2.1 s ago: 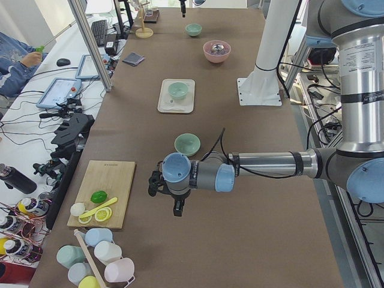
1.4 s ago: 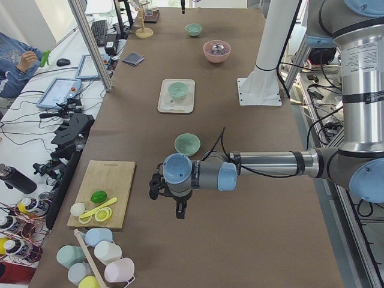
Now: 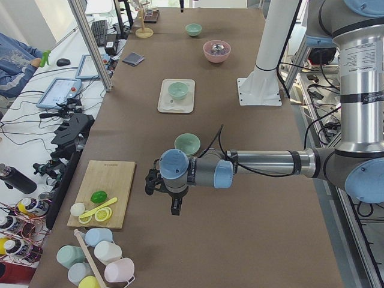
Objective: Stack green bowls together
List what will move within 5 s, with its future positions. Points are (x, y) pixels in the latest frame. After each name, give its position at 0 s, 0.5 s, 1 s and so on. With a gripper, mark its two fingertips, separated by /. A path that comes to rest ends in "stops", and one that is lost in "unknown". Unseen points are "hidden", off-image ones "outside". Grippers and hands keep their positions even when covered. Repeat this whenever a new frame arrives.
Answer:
green bowl: (193, 29) (193, 29) (193, 29) (193, 29) (193, 29) (193, 29) (193, 29) (192, 29) (186, 29) (178, 30) (171, 33)
left gripper: (175, 215)/(176, 210) (173, 212)/(174, 208) (172, 210)/(173, 205) (170, 208)/(171, 203) (168, 200)/(169, 195) (167, 198)/(168, 193) (167, 197)/(167, 193) (168, 192)/(169, 187) (174, 174)/(175, 169) (181, 162)/(181, 158) (186, 155)/(186, 152)
right gripper: (182, 13)/(182, 11) (182, 14)/(182, 12) (183, 15)/(183, 14) (183, 17)/(183, 15) (189, 20)/(189, 18) (191, 22)/(191, 21) (192, 25)/(192, 23) (191, 27)/(191, 25) (186, 26)/(186, 24) (179, 27)/(179, 25) (172, 29)/(172, 27)

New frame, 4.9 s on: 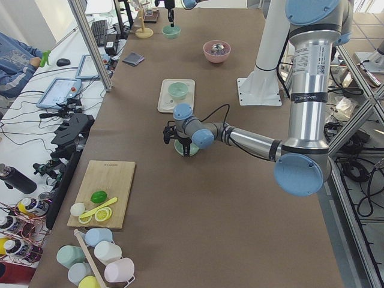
green bowl: (187, 145) (187, 140) (183, 125) (178, 109) (173, 93) (169, 86) (170, 81) (175, 82) (177, 86) stops
green bowl: (171, 32) (169, 38) (172, 50) (175, 63) (178, 75) (179, 85) (178, 89) stops
left gripper: (187, 156)/(187, 152) (186, 151)/(186, 148) (182, 136)/(182, 133) (177, 119)/(177, 117) (172, 103)/(172, 101) (169, 95)/(169, 93) (169, 90)/(169, 87) (175, 90)/(175, 88) (171, 95)/(172, 91) (167, 120)/(168, 116) (162, 158)/(164, 154)
right gripper: (172, 28)/(172, 26) (171, 33)/(171, 31) (174, 45)/(174, 43) (177, 58)/(177, 56) (181, 70)/(181, 68) (182, 79)/(182, 77) (176, 69)/(178, 67) (165, 42)/(172, 41) (164, 35)/(170, 34) (166, 27)/(170, 26) (170, 19)/(171, 18)

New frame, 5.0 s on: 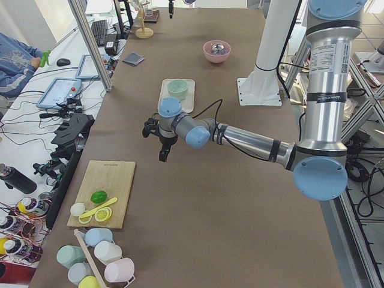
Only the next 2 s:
left gripper: (162, 161)/(164, 157) (167, 177)/(168, 173) (171, 193)/(172, 189) (173, 200)/(174, 196) (172, 199)/(173, 194)
right gripper: (170, 19)/(172, 17) (174, 16)/(175, 15) (178, 14)/(179, 12) stops

